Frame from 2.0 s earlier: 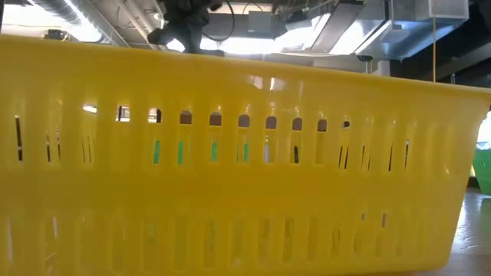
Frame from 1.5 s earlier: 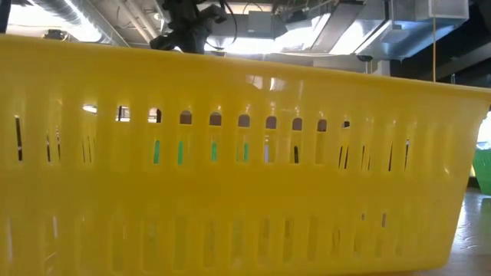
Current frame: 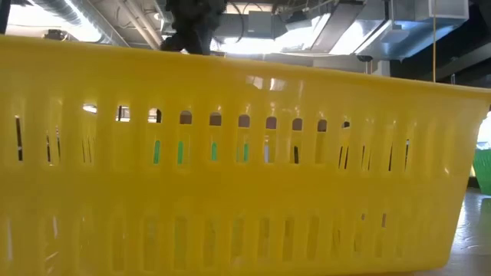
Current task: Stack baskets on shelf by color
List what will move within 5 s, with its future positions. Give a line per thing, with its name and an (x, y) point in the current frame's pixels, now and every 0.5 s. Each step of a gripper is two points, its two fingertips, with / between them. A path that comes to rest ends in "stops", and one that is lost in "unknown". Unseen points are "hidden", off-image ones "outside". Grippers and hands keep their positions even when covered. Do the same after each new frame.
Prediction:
robot's left gripper: (207, 61)/(210, 58) (183, 65)/(183, 62) (194, 79)/(195, 78) (209, 78)/(210, 78) (200, 66)/(199, 64) (204, 87)/(203, 87) (213, 87)/(212, 87) (210, 40)/(210, 38) (194, 4)/(194, 1) outside outside
robot's right gripper: outside outside outside outside outside outside outside outside outside (466, 22)/(456, 32) outside/(487, 118)

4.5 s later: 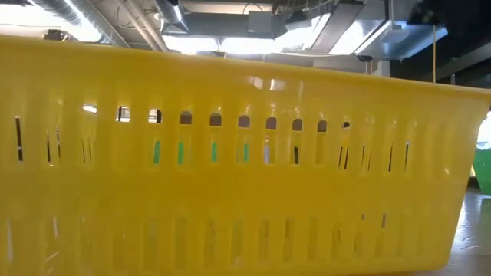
green plastic basket: (485, 170) (485, 170) (485, 170) (486, 166) (486, 167) (476, 118) (428, 71) (358, 52) (313, 54) (314, 75) (314, 80)
robot's right gripper: (466, 22)/(456, 32) outside/(487, 118) outside/(487, 145) outside/(489, 164) outside/(483, 171) (461, 142)/(460, 142) (389, 40)/(389, 40) (327, 12)/(327, 12) (300, 40)/(300, 40) (298, 60)/(298, 60) (297, 65)/(296, 65)

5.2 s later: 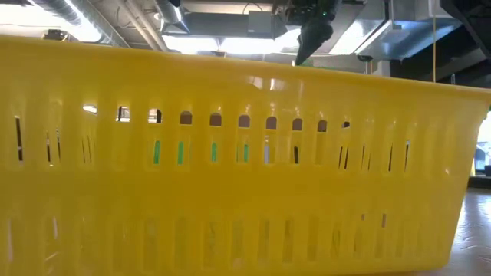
robot's left gripper: outside outside outside outside outside outside outside (181, 4)/(181, 2) (173, 6)/(173, 4) outside outside
robot's right gripper: (297, 65)/(296, 66) (295, 63)/(294, 64) (285, 52)/(282, 56) (291, 75)/(289, 77) (287, 63)/(285, 65) (294, 69)/(293, 71) (294, 72)/(293, 74) (296, 76)/(295, 78) (305, 35)/(300, 38) (344, 12)/(336, 22) outside/(410, 12)

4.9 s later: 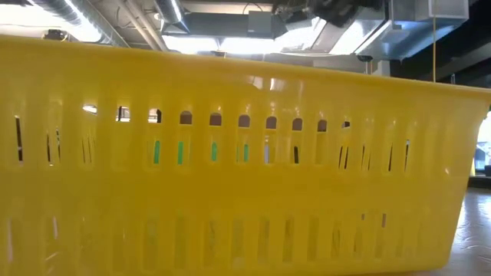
yellow plastic basket: hidden hidden hidden hidden hidden (488, 4) (343, 6) (277, 34) (268, 49) hidden hidden
robot's right gripper: outside/(375, 9) outside outside outside outside outside (327, 1)/(327, 1) (286, 29)/(286, 29) (278, 56)/(278, 56) (277, 71)/(277, 71) (278, 72)/(281, 73)

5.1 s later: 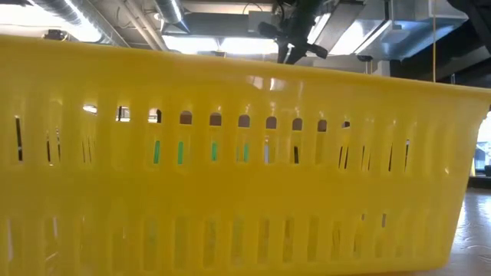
robot's left gripper: outside outside outside (171, 2)/(171, 1) (171, 2)/(172, 1) (171, 2)/(172, 1) (171, 2)/(172, 1) (165, 6)/(166, 5) (156, 4)/(156, 2) (156, 1)/outside outside
robot's right gripper: (278, 72)/(281, 73) (274, 65)/(278, 67) (264, 68)/(264, 68) (259, 73)/(259, 73) (263, 86)/(263, 86) (257, 75)/(257, 75) (256, 87)/(256, 87) (249, 36)/(249, 36) (305, 33)/(305, 33) (359, 87)/(358, 88) (349, 114)/(343, 120)

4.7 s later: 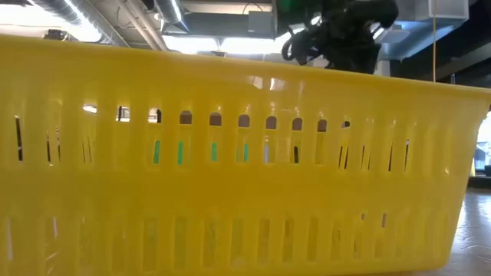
robot's left gripper: (156, 1)/outside outside outside outside (164, 5)/(164, 4) (200, 43)/(201, 41) (211, 86)/(212, 85) (209, 86)/(209, 85) (212, 66)/(212, 65) outside outside
robot's right gripper: (364, 100)/(361, 103) (350, 128)/(345, 134) (343, 161)/(340, 164) (341, 145)/(342, 145) (298, 44)/(298, 44) (297, 7)/(298, 7) (302, 2)/(302, 2) (302, 2)/(302, 2) (304, 5)/(304, 5) outside outside

